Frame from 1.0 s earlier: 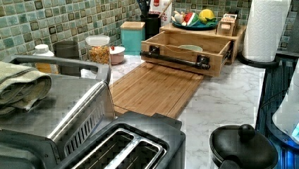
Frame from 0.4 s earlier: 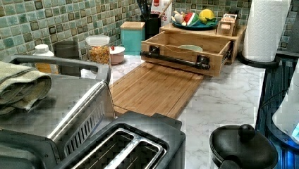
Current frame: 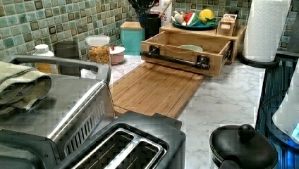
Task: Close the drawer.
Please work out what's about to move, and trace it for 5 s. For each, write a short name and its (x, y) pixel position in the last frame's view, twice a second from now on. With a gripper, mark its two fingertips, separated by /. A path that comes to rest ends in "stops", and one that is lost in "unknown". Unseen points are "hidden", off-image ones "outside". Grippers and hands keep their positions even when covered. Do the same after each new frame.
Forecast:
wooden drawer with black handle: (186, 52) (186, 52) (186, 52) (186, 52) (186, 52) (186, 52) (186, 52) (189, 50) (195, 45) (200, 42) (200, 41)
light green bowl: (190, 50) (190, 50) (190, 50) (190, 50) (190, 50) (190, 50) (190, 50) (193, 48) (199, 44) hidden hidden
black robot gripper: (142, 27)/(144, 27) (148, 42)/(151, 41) (145, 47)/(148, 47) (141, 55)/(144, 54) (151, 68)/(153, 67) (157, 74)/(160, 73) (161, 70)/(164, 69) (165, 65)/(167, 65) (173, 58)/(176, 58) (180, 53)/(183, 53) (180, 53)/(183, 53)

